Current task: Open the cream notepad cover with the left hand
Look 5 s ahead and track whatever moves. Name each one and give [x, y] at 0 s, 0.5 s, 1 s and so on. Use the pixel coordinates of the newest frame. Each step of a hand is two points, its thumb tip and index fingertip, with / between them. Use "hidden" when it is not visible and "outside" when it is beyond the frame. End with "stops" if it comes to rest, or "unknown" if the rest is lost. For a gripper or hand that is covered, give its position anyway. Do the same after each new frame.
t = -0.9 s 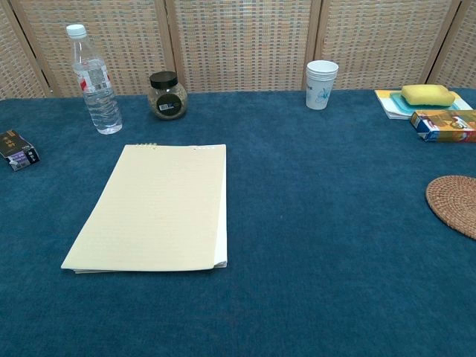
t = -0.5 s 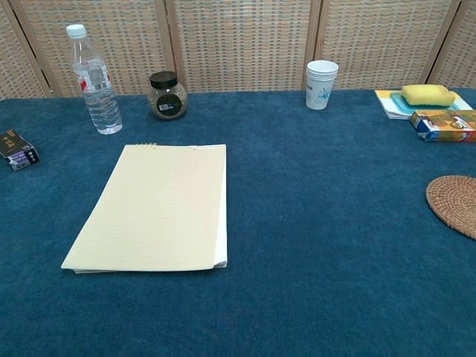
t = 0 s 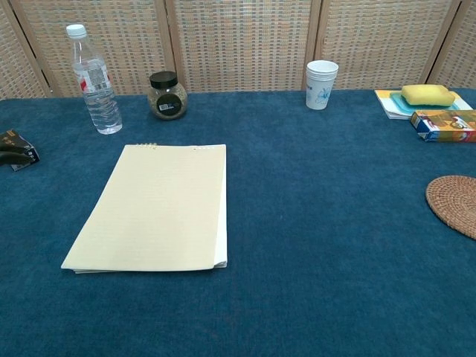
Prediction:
cream notepad: [158, 210] [158, 210] [158, 210] [161, 206] [164, 202] [167, 197] [168, 198] [171, 196] [173, 194] [169, 198] [161, 226]
left robot hand: [0, 234]/[32, 158] [54, 265]/[99, 187] [84, 277]/[133, 200] [94, 268]/[137, 195] [100, 254]/[138, 187] [111, 241]/[150, 176] [120, 227]/[161, 161] [132, 217]/[170, 154] [137, 213]/[158, 177] [124, 218]/[126, 208] [79, 256]/[79, 246]

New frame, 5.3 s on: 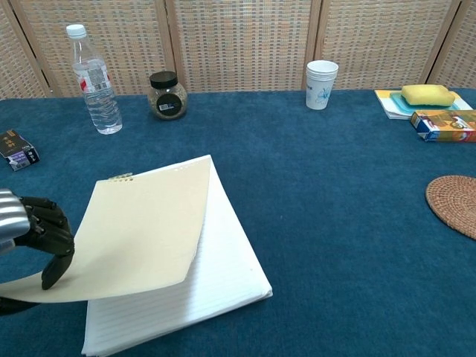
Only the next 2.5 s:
cream notepad: [156, 254] [158, 234] [158, 195] [165, 199] [168, 213] [168, 216]
left robot hand: [41, 301]/[45, 289] [55, 187]/[52, 172] [85, 68]/[77, 53] [112, 34]/[107, 8] [59, 39]/[52, 0] outside

